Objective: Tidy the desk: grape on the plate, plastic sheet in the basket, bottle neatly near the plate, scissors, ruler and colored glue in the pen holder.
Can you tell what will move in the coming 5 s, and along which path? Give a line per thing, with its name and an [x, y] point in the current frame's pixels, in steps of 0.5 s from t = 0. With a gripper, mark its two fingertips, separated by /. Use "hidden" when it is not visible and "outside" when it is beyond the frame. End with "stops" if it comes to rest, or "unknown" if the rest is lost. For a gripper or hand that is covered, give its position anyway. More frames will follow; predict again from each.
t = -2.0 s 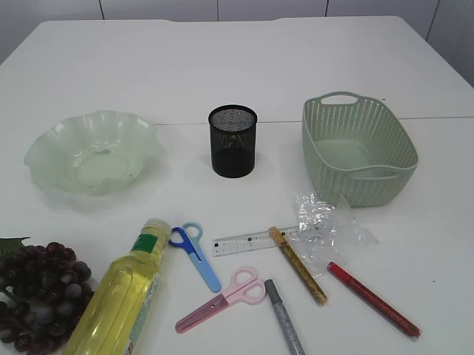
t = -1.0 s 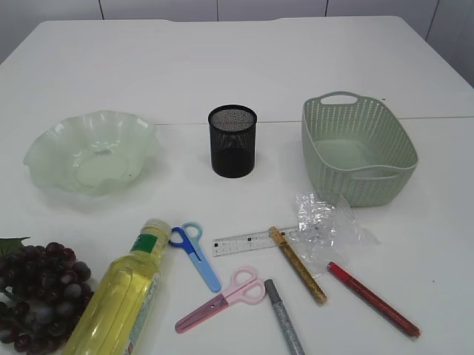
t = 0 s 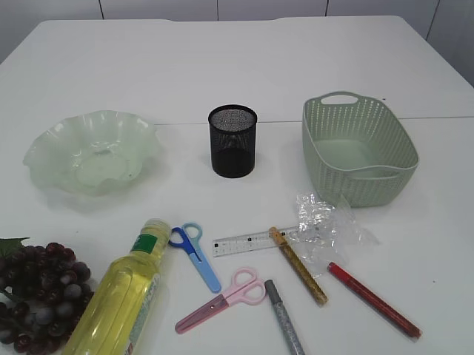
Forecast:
bunch of dark red grapes: [40, 297] [40, 297] [40, 297] [40, 297] [40, 297] [40, 297] [40, 298] [40, 303] [41, 308] [23, 299] [16, 291]
robot's left gripper: outside outside outside outside/[33, 251] [22, 279]/[77, 258] [21, 289]/[76, 269] [28, 307]/[80, 289] [44, 306]/[77, 295] [47, 310]/[55, 308] [29, 301]/[36, 299] [9, 297]/[16, 296]

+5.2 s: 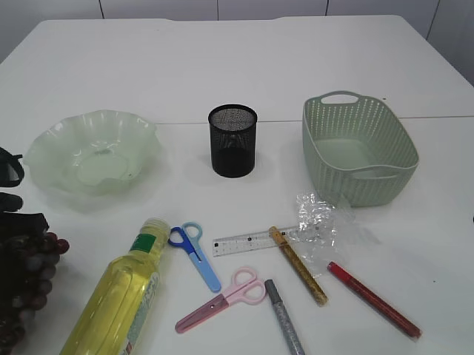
bunch of dark red grapes: [13, 288] [7, 265] [5, 195] [15, 109] [47, 108] [64, 118] [80, 128] [90, 140] [98, 147] [105, 148] [112, 149]
robot's left gripper: [3, 294]/[11, 293] outside outside outside/[2, 77] [46, 79]/[52, 78] [64, 94]/[70, 94] [78, 117]/[84, 117] [80, 123]/[93, 122] [75, 122]/[99, 120] [65, 122]/[92, 120] [37, 97]/[68, 97]

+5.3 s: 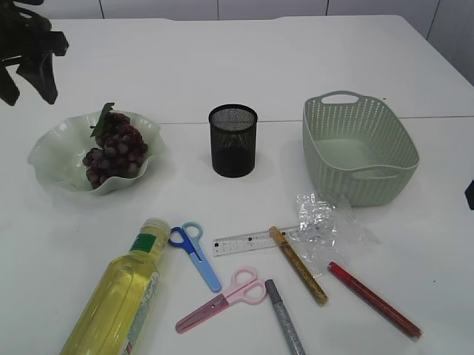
clear crumpled plastic sheet: [329, 231] [329, 231] [329, 231] [329, 231] [329, 231] [329, 231] [329, 231] [330, 232] [336, 236] [344, 236] [345, 236]
robot's left gripper: [19, 97]/[52, 95] outside outside outside outside outside outside outside outside stops
robot's right gripper: outside [398, 231]/[445, 233] [343, 196]/[386, 199] [313, 192]/[353, 193] [309, 193]/[348, 190] [292, 208]/[330, 202] [298, 225]/[336, 217] [294, 220]/[331, 213] [300, 232]/[337, 223] [310, 223]/[347, 212] [305, 218]/[342, 208]

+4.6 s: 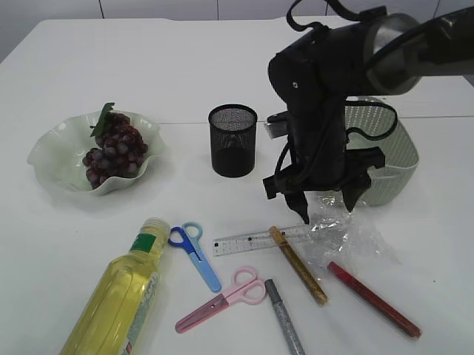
clear crumpled plastic sheet: [345, 236] [345, 236] [345, 236] [345, 236] [345, 236] [346, 237] [347, 238] [347, 239] [349, 239] [356, 238] [358, 238]
robot's right gripper: [309, 220]/[346, 209] [305, 218]/[342, 208] [304, 218]/[342, 210] [302, 225]/[340, 215] [307, 220]/[344, 208] [301, 222]/[338, 210] [308, 231]/[345, 219] [306, 234]/[343, 222] [306, 234]/[342, 223] [315, 231]/[333, 225] [316, 228]/[336, 222]

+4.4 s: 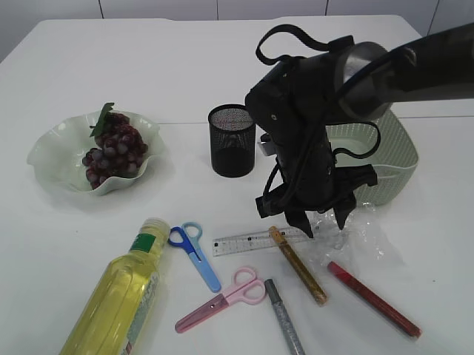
clear crumpled plastic sheet: [355, 238] [358, 238] [361, 239] [363, 239] [363, 239] [364, 240] [374, 246] [391, 255] [394, 255] stops
robot's right gripper: [310, 232]/[338, 224] [319, 227]/[335, 222] [315, 230]/[337, 223] [312, 231]/[340, 221] [312, 231]/[339, 220] [316, 235]/[343, 224] [320, 238]/[347, 226] [338, 255]/[366, 241] [336, 235]/[365, 223] [344, 233]/[375, 221] [360, 244]/[391, 230]

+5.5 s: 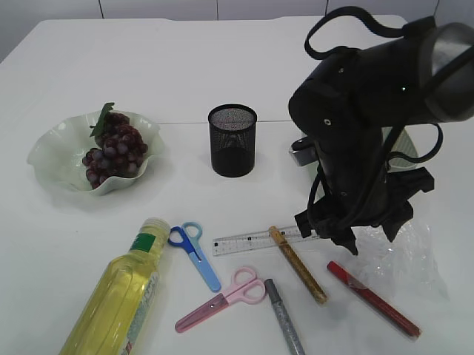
clear crumpled plastic sheet: [396, 257] [396, 257] [396, 257] [396, 257] [396, 257] [397, 257] [402, 258] [395, 255] [357, 248] [323, 207] [293, 157]
red glitter glue pen: [374, 300] [374, 300] [374, 300] [374, 300] [374, 300] [374, 300] [374, 300] [374, 300] [370, 303] [365, 309] [361, 314]
robot's right gripper: [355, 250]/[387, 237] [357, 255]/[387, 242] [358, 253]/[389, 240] [357, 254]/[388, 241] [357, 254]/[388, 240] [359, 261]/[389, 247] [363, 260]/[388, 247] [375, 254]/[375, 254] [340, 225]/[340, 225] [336, 203]/[336, 203] [317, 119]/[317, 119]

